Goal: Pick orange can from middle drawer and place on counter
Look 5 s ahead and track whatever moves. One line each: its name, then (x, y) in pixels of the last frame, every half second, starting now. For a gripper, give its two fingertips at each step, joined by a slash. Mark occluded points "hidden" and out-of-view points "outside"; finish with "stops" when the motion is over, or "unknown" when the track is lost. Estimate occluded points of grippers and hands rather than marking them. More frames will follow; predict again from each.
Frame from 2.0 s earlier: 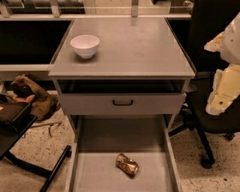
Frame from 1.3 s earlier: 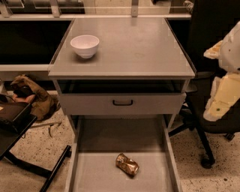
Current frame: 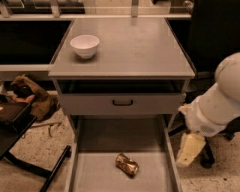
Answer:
robot gripper with yellow fingers: (181, 164)/(180, 109) (173, 177)/(172, 128) (171, 179)/(170, 133) (167, 179)/(168, 134) (156, 177)/(162, 138) (148, 176)/(156, 139) (144, 179)/(152, 141) (137, 182)/(144, 146) (131, 181)/(140, 146) (126, 180)/(136, 146) (124, 180)/(134, 147)

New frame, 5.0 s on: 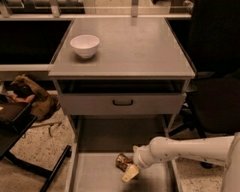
crushed orange can: (127, 165) (127, 165) (126, 164) (126, 159) (125, 160) (120, 154) (112, 144) (111, 140) (106, 126) (101, 112) (99, 107)
robot gripper with yellow fingers: (124, 180)/(134, 147) (125, 180)/(136, 149) (124, 177)/(136, 150) (126, 171)/(134, 152) (126, 169)/(133, 155) (121, 163)/(127, 148) (114, 154)/(120, 138) (113, 150)/(119, 133) (109, 136)/(115, 118) (104, 123)/(110, 103) (103, 118)/(109, 98)

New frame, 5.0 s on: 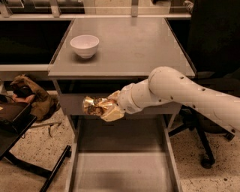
crushed orange can: (99, 107) (101, 89) (103, 63) (103, 53) (102, 51) (102, 55) (100, 57) (103, 56) stops
robot gripper with yellow fingers: (103, 118)/(109, 98) (105, 101)/(111, 80) (107, 77)/(113, 54) (106, 65)/(113, 43) (105, 62)/(112, 42) (105, 65)/(111, 47) (104, 67)/(110, 49) (106, 66)/(112, 48) (106, 66)/(112, 48) (106, 70)/(115, 44) (106, 74)/(117, 40)

